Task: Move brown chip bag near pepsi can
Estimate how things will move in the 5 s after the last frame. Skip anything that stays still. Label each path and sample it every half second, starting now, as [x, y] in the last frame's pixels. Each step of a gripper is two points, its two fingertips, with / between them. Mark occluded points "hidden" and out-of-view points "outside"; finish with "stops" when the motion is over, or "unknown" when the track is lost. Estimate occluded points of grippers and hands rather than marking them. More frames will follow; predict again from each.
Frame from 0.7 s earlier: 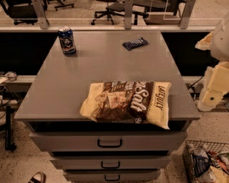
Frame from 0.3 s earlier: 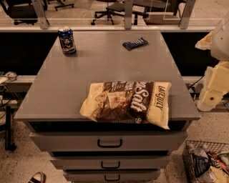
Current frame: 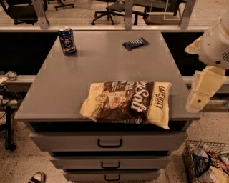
brown chip bag: [127, 103] [127, 103] [125, 103] [123, 103] [121, 103] [122, 94] [123, 85] [116, 71] [103, 57] [97, 50] [95, 51]
robot gripper: [191, 110]/[186, 50] [166, 114]/[165, 61] [152, 112]/[152, 72] [142, 108]/[143, 84] [132, 104]/[135, 96] [133, 93]/[135, 87] [133, 83]/[135, 78] [126, 69]/[128, 65] [111, 55]/[113, 51] [102, 47]/[104, 44] [100, 48]/[102, 45]

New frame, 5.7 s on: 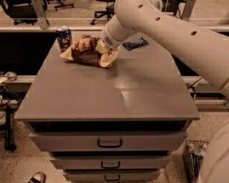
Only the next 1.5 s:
robot gripper: [96, 50]/[98, 46] [92, 60]/[98, 42] [91, 66]/[100, 39] [107, 64]/[115, 39]

